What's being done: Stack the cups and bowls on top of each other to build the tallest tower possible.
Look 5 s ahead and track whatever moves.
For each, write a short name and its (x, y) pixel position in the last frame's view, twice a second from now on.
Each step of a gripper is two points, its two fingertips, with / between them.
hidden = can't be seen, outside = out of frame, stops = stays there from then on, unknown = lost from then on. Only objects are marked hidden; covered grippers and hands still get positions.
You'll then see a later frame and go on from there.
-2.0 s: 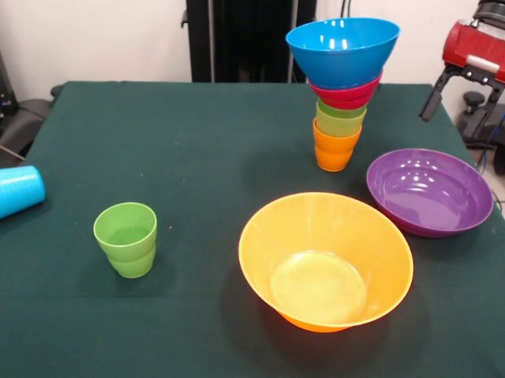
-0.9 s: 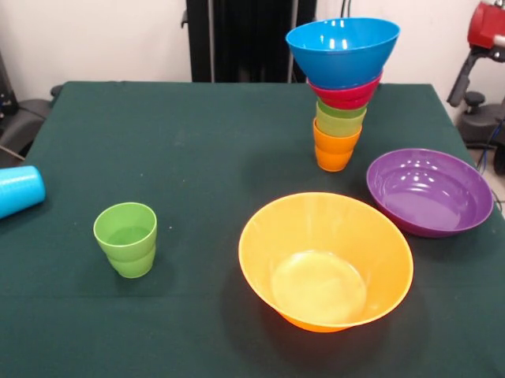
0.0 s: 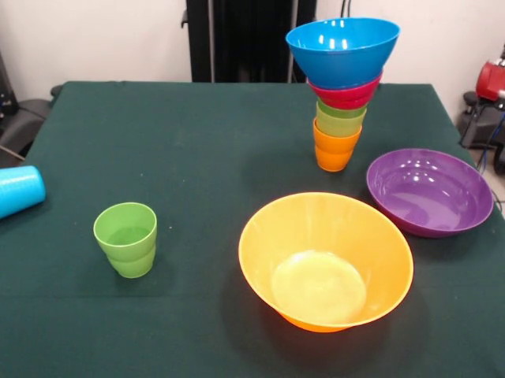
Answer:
purple bowl: (429, 193) (429, 193) (429, 193) (434, 192) (447, 189) (451, 189) (451, 189) (451, 189) (453, 187) (459, 179) (456, 176)
gripper: (502, 161)/(471, 149) (491, 168)/(461, 157) (473, 176)/(444, 164) (462, 190)/(436, 178) (482, 188)/(455, 178) outside/(485, 166) outside/(496, 160) outside/(486, 168) outside/(482, 176) outside/(488, 178) outside/(493, 179)

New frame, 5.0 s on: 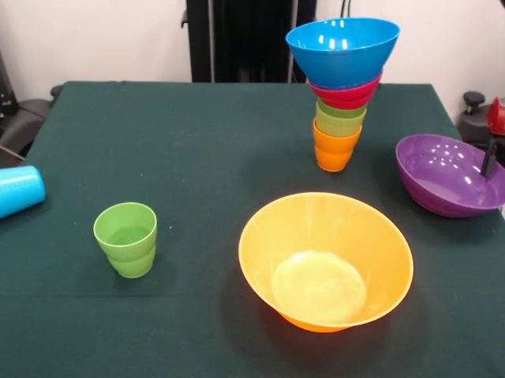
purple bowl: (456, 176) (453, 176) (452, 175) (451, 175) (449, 172) (449, 159) (456, 133) (461, 105) (468, 88) (473, 70) (484, 46)
gripper: outside/(494, 180) outside/(497, 179) (501, 177)/(500, 177) (502, 177)/(501, 177) (503, 174)/(503, 174) outside outside outside outside outside outside

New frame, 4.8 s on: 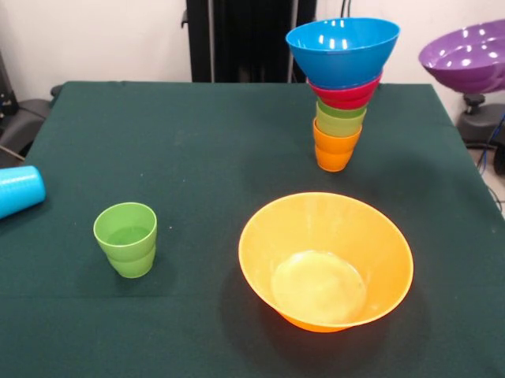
purple bowl: (481, 56) (490, 31) (496, 16) (493, 10) (487, 4) (468, 2) (443, 1) (418, 1) (392, 0) (378, 0) (365, 0)

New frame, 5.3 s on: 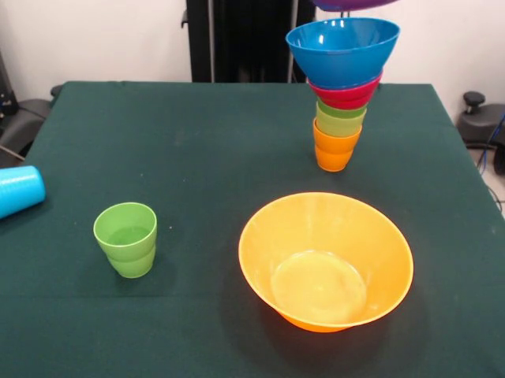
purple bowl: (353, 0) (338, 0) (327, 0) (323, 0) (321, 3) (320, 7) (319, 9) (320, 13) (325, 12) stops
gripper: outside outside outside outside outside (378, 4)/(378, 4) (376, 11)/(376, 11) (376, 17)/(376, 17) (383, 16)/(383, 16) (383, 15)/(383, 15) (387, 16)/(387, 16)

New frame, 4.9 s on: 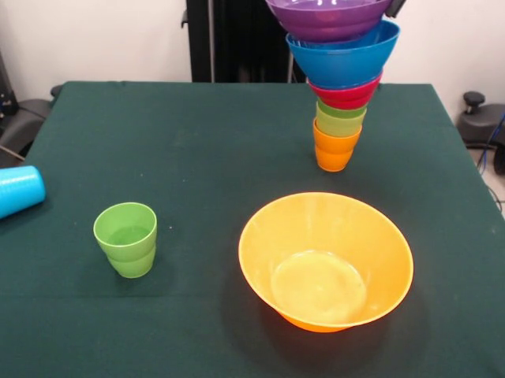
gripper: (385, 15)/(385, 15) (385, 27)/(385, 27) (380, 33)/(380, 33) (379, 32)/(379, 32) (383, 32)/(383, 32) (383, 32)/(383, 32) (383, 32)/(383, 32) (387, 26)/(387, 26) (393, 17)/(393, 17) stops

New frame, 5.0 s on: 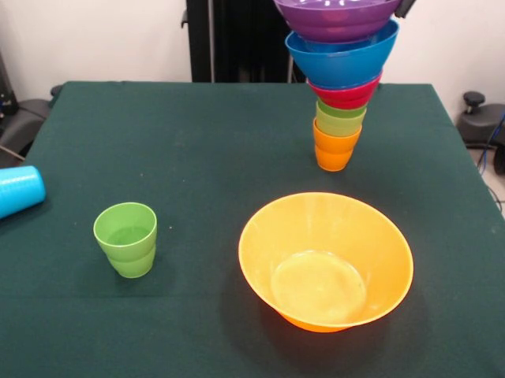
purple bowl: (337, 10) (340, 12) (336, 15) (332, 17) (331, 18) (341, 21) (340, 21) (340, 21) (342, 22) (345, 24) (352, 30)
gripper: (395, 15)/(395, 15) (398, 17)/(398, 17) (390, 31)/(390, 31) (385, 35)/(385, 35) (383, 35)/(382, 35) (394, 43)/(369, 25) (393, 42)/(368, 24) (393, 42)/(369, 24) (395, 42)/(370, 24) (400, 42)/(374, 24) (409, 42)/(383, 24)

